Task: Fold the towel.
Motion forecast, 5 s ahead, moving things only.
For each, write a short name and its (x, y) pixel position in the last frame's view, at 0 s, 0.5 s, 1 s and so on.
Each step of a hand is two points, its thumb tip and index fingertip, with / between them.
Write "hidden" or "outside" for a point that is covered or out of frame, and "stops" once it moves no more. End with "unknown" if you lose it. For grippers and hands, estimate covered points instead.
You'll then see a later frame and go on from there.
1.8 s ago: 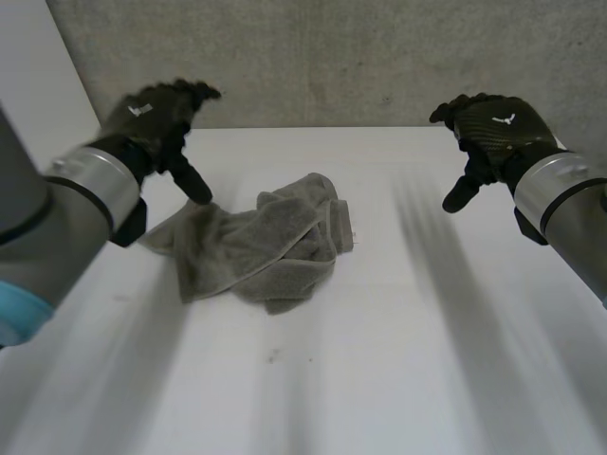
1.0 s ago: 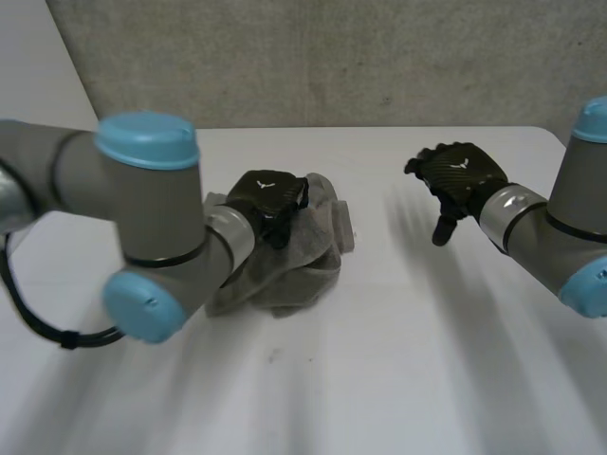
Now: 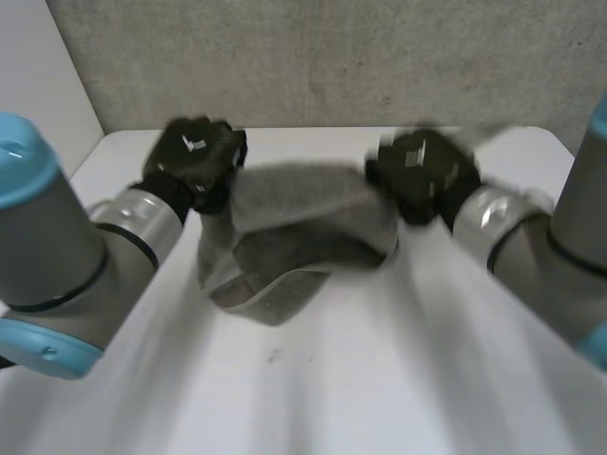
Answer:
gray towel: (302, 232) (349, 287) (358, 298) (366, 248) (396, 225) (389, 253) (389, 4) (327, 246) (331, 247) (335, 247) (337, 247)
left hand: (214, 208)/(241, 156) (210, 266)/(243, 179) (187, 298)/(218, 220) (202, 293)/(230, 220) (235, 280)/(257, 226) (222, 235)/(243, 194) outside (202, 271)/(224, 230) (197, 275)/(221, 233) (193, 278)/(218, 236) (192, 276)/(218, 239)
right hand: (410, 218)/(371, 175) (442, 258)/(405, 199) (457, 283)/(418, 244) (492, 156)/(467, 125) (525, 91)/(502, 60) (517, 156)/(488, 131) outside (471, 280)/(443, 239) (486, 280)/(462, 243) (501, 280)/(481, 247) (506, 282)/(487, 251)

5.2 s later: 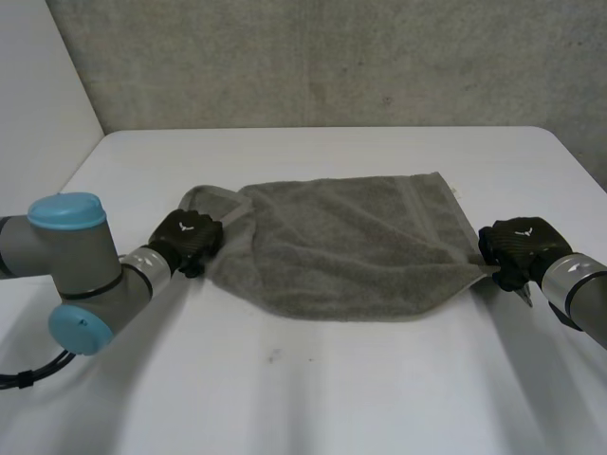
gray towel: (337, 247) (341, 233) (346, 205) (351, 177) (335, 203) (340, 286) (353, 296) (346, 273) (334, 246) (336, 265) (355, 288)
left hand: (193, 273)/(219, 240) (163, 241)/(192, 201) (163, 202)/(185, 167) (163, 163)/(178, 133) (172, 225)/(192, 186) (118, 357)/(166, 303) (129, 326)/(169, 280) (137, 302)/(171, 258) (140, 290)/(170, 246) (117, 315)/(154, 270) (142, 286)/(177, 249)
right hand: (505, 284)/(486, 252) (517, 275)/(495, 242) (526, 173)/(506, 140) (536, 71)/(517, 38) (496, 203)/(473, 163) (561, 342)/(520, 306) (541, 294)/(501, 261) (526, 272)/(488, 238) (520, 269)/(481, 232) (548, 317)/(499, 278) (536, 282)/(497, 248)

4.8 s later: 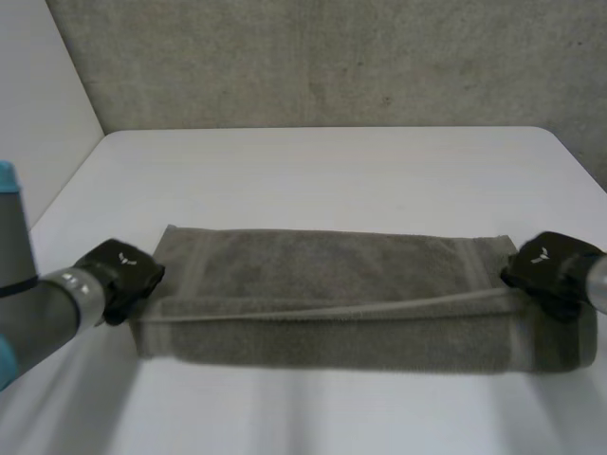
gray towel: (360, 300) (346, 270) (346, 270) (346, 270) (346, 270) (357, 271) (387, 274) (402, 282) (332, 287) stops
left hand: (117, 318)/(159, 277) (181, 237)/(204, 207) (174, 242)/(209, 167) (172, 240)/(207, 154) (172, 234)/(201, 159) (172, 232)/(198, 162) (169, 233)/(193, 158) (160, 223)/(170, 137) (166, 236)/(178, 151) (230, 276)/(255, 188) (227, 267)/(251, 177)
right hand: (558, 314)/(506, 277) (503, 235)/(483, 204) (518, 234)/(492, 167) (526, 255)/(497, 180) (530, 290)/(499, 226) (551, 306)/(518, 254) (588, 277)/(556, 232) (534, 219)/(503, 171) (273, 345)/(218, 294) (437, 346)/(390, 279) (356, 326)/(302, 264)

